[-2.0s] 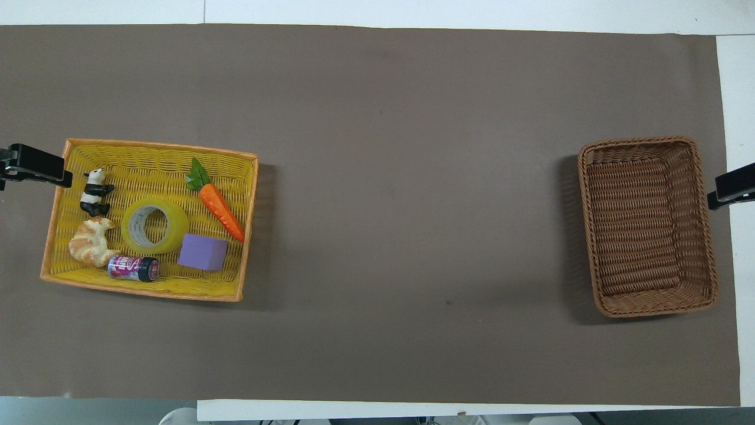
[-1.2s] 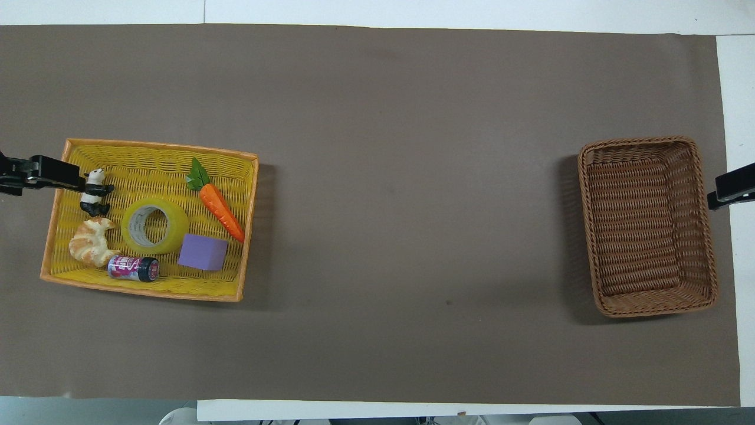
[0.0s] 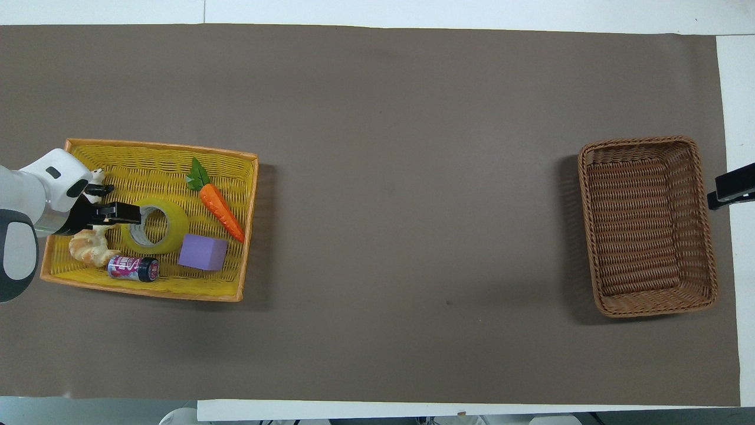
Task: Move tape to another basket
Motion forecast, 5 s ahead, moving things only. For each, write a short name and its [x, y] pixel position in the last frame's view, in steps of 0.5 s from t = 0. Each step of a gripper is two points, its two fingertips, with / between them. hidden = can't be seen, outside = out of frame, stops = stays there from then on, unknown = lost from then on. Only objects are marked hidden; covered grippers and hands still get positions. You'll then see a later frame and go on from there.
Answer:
yellow tape roll: [155, 224] [155, 224] [155, 224] [155, 224] [157, 223] [130, 190] [248, 161] [290, 154] [317, 158] [322, 159] [326, 162]
robot's left gripper: [134, 218]/[88, 223] [139, 219]/[94, 224] [148, 222]/[105, 227] [153, 227]/[115, 231] [152, 227]/[131, 229] [119, 197]/[108, 199] [235, 162]/[225, 165] [301, 167]/[291, 171] [304, 168]/[294, 172] [308, 171]/[298, 174] [310, 172]/[300, 176]
robot's right gripper: outside/[713, 202] outside/[713, 202] outside/[713, 202] outside/[713, 202] outside/[713, 202] outside/[713, 202] outside/[713, 202] outside/[713, 202] outside/[706, 207] [669, 186]/[629, 185] [551, 174]/[526, 164]

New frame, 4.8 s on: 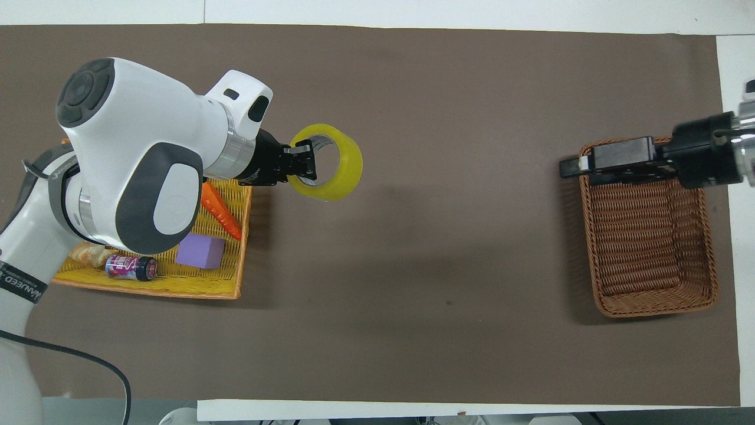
yellow tape roll: [326, 162] [326, 162] [326, 162] [326, 162] [326, 162] [324, 162] [321, 161] [335, 160] [427, 150] [536, 162] [629, 207]
robot's left gripper: [310, 172]/[300, 176] [310, 172]/[300, 176] [310, 172]/[300, 176] [310, 172]/[300, 176] [310, 173]/[300, 177] [310, 173]/[300, 177] [307, 172]/[297, 176] [314, 168]/[292, 177] [263, 138]/[216, 159] [111, 130]/[55, 143] [68, 137]/[10, 147]
robot's right gripper: [596, 179]/[568, 172] [482, 162]/[457, 148] [396, 164]/[369, 145] [373, 167]/[345, 149] [361, 173]/[330, 157] [358, 173]/[330, 158] [353, 171]/[335, 162] [352, 172]/[335, 163] [398, 163]/[382, 154] [587, 166]/[583, 157] [666, 217]/[666, 214]

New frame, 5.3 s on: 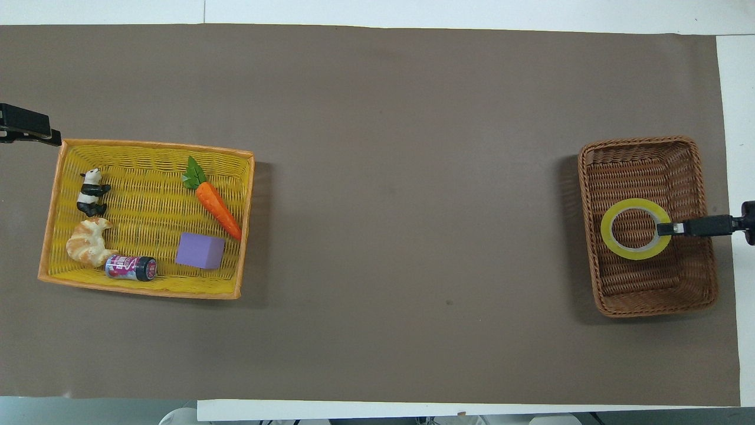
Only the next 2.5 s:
robot's left gripper: [53, 138]/outside [65, 139]/[5, 147] [70, 141]/[8, 148] [73, 142]/[12, 148] [75, 144]/[13, 147] [85, 148]/[24, 149]
robot's right gripper: [658, 229]/[657, 228] [657, 229]/[654, 229] [658, 231]/[654, 232] [686, 212]/[675, 219] [717, 186]/[685, 198] outside/[698, 202]

